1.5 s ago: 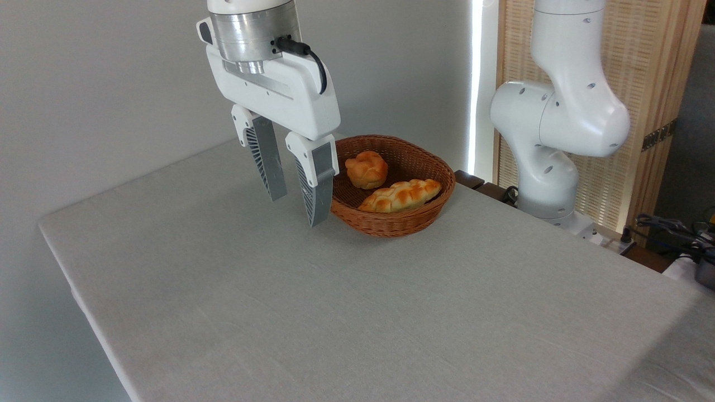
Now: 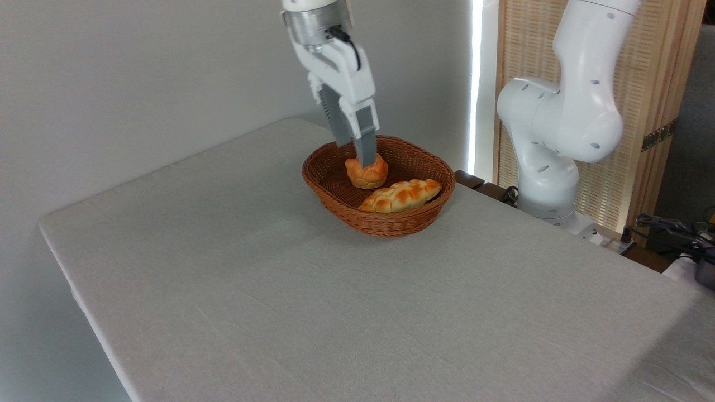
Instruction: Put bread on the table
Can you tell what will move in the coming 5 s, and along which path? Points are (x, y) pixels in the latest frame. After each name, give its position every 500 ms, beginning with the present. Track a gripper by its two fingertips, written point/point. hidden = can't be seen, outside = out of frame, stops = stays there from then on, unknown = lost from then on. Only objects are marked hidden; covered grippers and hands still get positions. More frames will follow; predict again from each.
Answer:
round golden bread bun: (366, 170) (366, 170) (366, 170) (366, 170) (366, 170) (366, 170) (341, 155) (279, 172) (235, 241) (228, 239) (227, 243)
robot gripper: (366, 165)/(343, 145) (368, 160)/(356, 143) (367, 168)/(360, 150) (366, 174)/(361, 157) (366, 174)/(362, 161) (366, 173)/(364, 165) (342, 156)/(340, 149) (283, 171)/(279, 164) (237, 245)/(235, 234) (230, 242)/(229, 228) (254, 237)/(237, 218)

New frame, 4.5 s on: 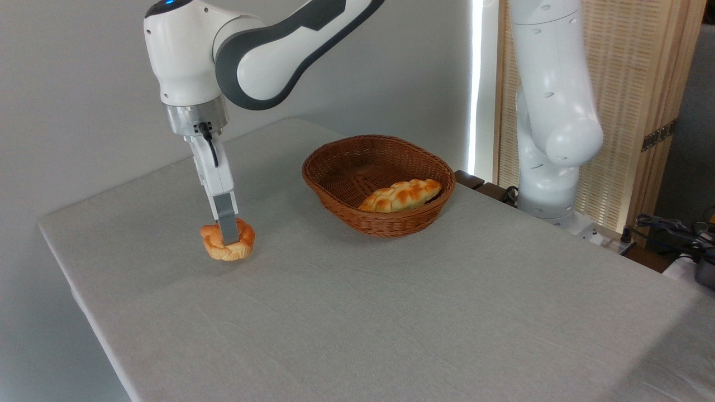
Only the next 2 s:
robot gripper: (230, 242)/(229, 228) (254, 237)/(237, 218) (278, 232)/(244, 209) (294, 228)/(251, 202) (296, 224)/(255, 200)

